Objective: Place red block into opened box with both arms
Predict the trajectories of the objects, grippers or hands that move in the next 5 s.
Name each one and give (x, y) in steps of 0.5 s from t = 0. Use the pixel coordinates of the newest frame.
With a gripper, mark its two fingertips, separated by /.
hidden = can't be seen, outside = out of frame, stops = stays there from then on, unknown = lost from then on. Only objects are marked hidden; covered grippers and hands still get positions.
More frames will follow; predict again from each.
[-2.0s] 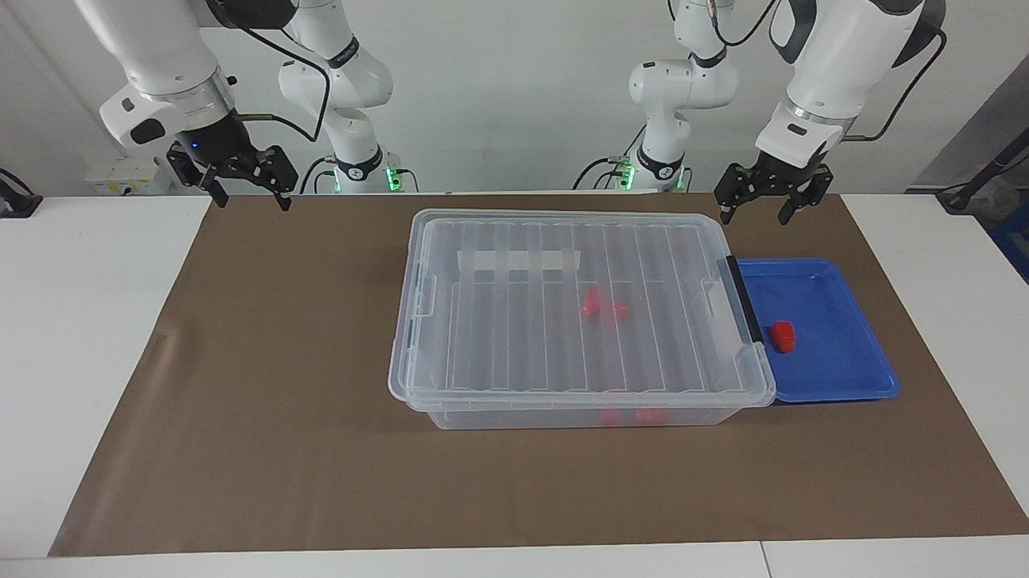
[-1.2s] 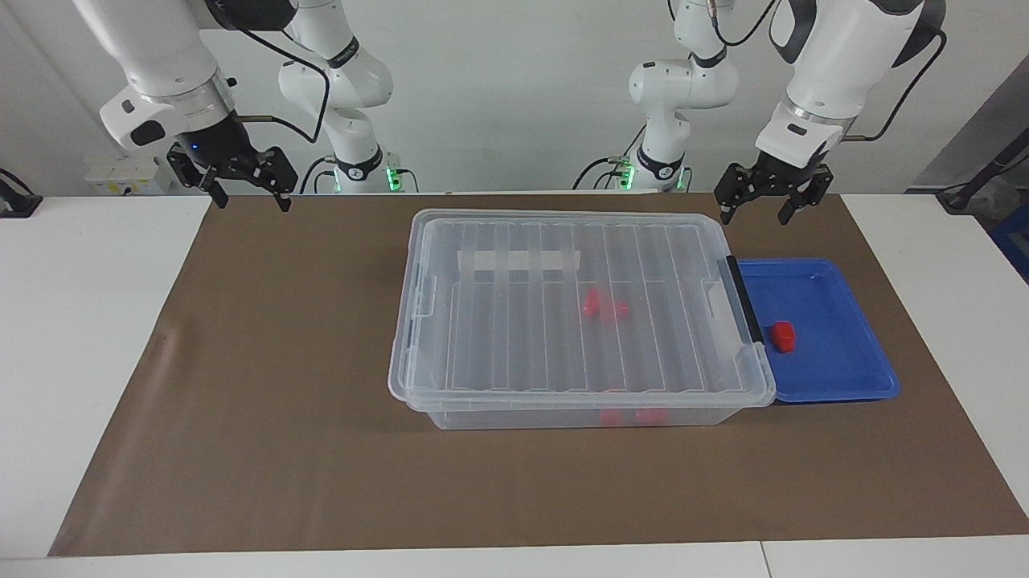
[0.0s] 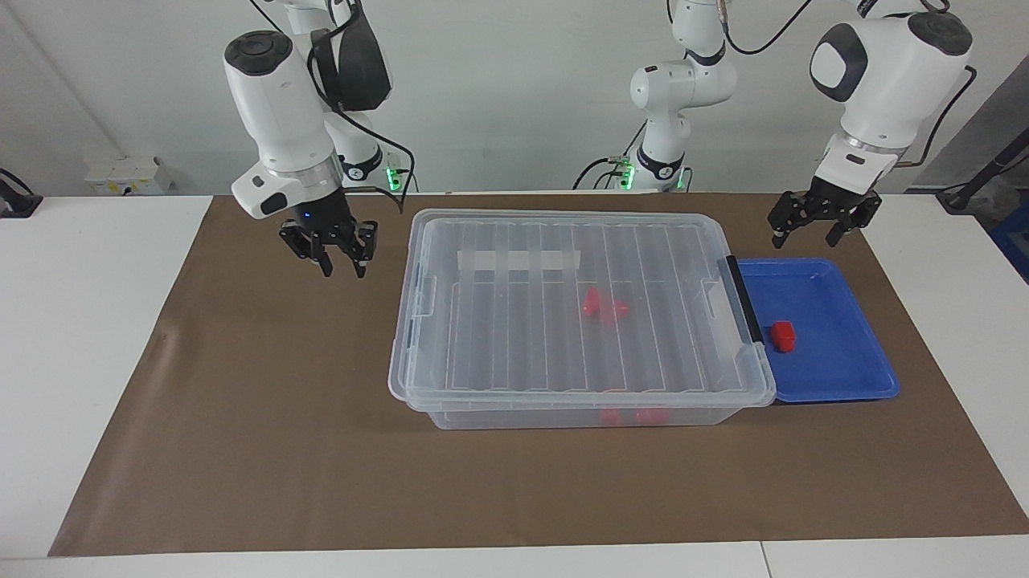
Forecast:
clear plastic lid: (574, 299) (574, 299) (573, 299) (560, 299) (515, 299) (485, 297) (449, 297) (441, 297) stops
robot's left gripper: (781, 243)/(832, 241) (778, 276)/(824, 272) (757, 290)/(800, 284) (758, 286)/(804, 285) (770, 308)/(814, 308) (772, 325)/(813, 320) (768, 332)/(808, 327) (768, 335)/(806, 331) (775, 337)/(797, 335) (779, 338)/(794, 337) (787, 335)/(802, 334)
robot's right gripper: (329, 273)/(360, 274) (364, 289)/(410, 289) (370, 301)/(419, 302) (352, 305)/(401, 306) (305, 311)/(355, 310) (261, 310)/(312, 307) (233, 310)/(285, 306) (226, 310)/(278, 305) (222, 304)/(276, 298) (248, 270)/(302, 269) (234, 232)/(292, 233)

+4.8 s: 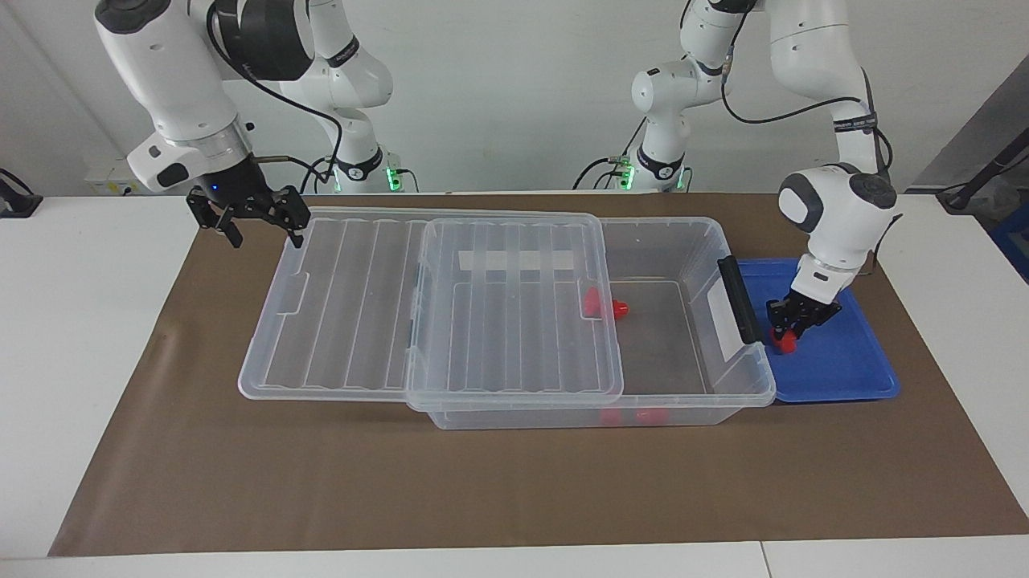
red block: (785, 339) (803, 315) (808, 273) (757, 245) (707, 268) (697, 302) (685, 323) (675, 344) (670, 358) stops
robot's left gripper: (781, 338)/(796, 337) (799, 313)/(816, 313) (810, 258)/(828, 258) (718, 239)/(736, 235) (692, 282)/(708, 278) (692, 305)/(708, 302) (677, 323)/(694, 320) (670, 344)/(685, 341) (664, 360)/(679, 357) (659, 361)/(683, 356) (652, 358)/(691, 350)
robot's right gripper: (240, 243)/(297, 244) (234, 227)/(294, 227) (233, 219)/(293, 219) (228, 208)/(288, 210) (223, 207)/(282, 209) (224, 207)/(283, 209) stops

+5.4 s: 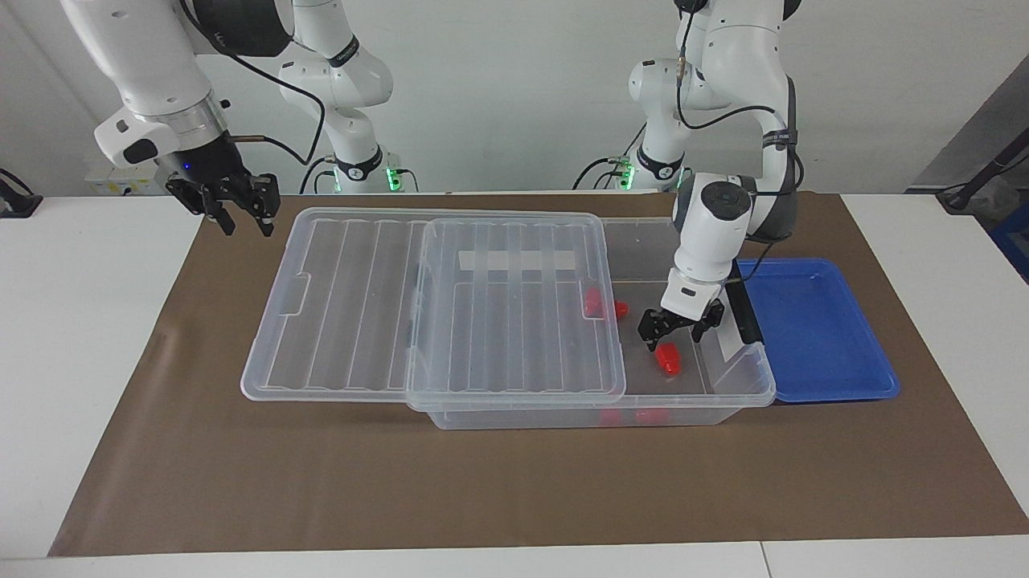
clear plastic lid: (441, 297) (441, 297) (441, 297) (441, 297) (446, 297) (486, 297) (517, 297) (543, 297) (566, 298) stops
robot's left gripper: (656, 343)/(698, 334) (673, 308)/(718, 297) (734, 275)/(786, 270) (782, 258)/(839, 263) (785, 250)/(843, 257) (796, 245)/(852, 250) (790, 244)/(847, 251) (784, 244)/(841, 251) (778, 247)/(836, 255) (758, 250)/(815, 256) (747, 250)/(802, 254)
robot's right gripper: (231, 239)/(258, 240) (227, 281)/(244, 283) (236, 307)/(237, 307) (244, 314)/(244, 314) (266, 313)/(266, 313) (312, 306)/(312, 306) (345, 296)/(346, 296) (370, 291)/(371, 291) (392, 284)/(393, 284) (401, 281)/(401, 281) (386, 278)/(386, 278)

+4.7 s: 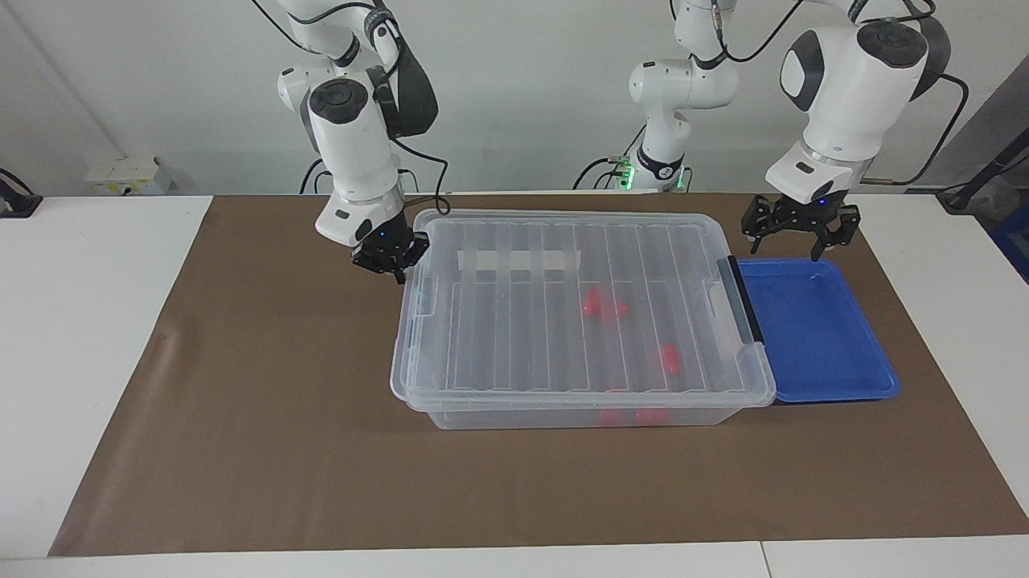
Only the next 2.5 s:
robot's left gripper: (752, 250)/(808, 255) (748, 244)/(803, 248) (754, 217)/(811, 221) (763, 214)/(819, 217) stops
robot's right gripper: (400, 280)/(401, 280) (356, 276)/(358, 276) (254, 271)/(297, 272) (203, 232)/(260, 235) (205, 213)/(263, 216) (214, 200)/(272, 201)

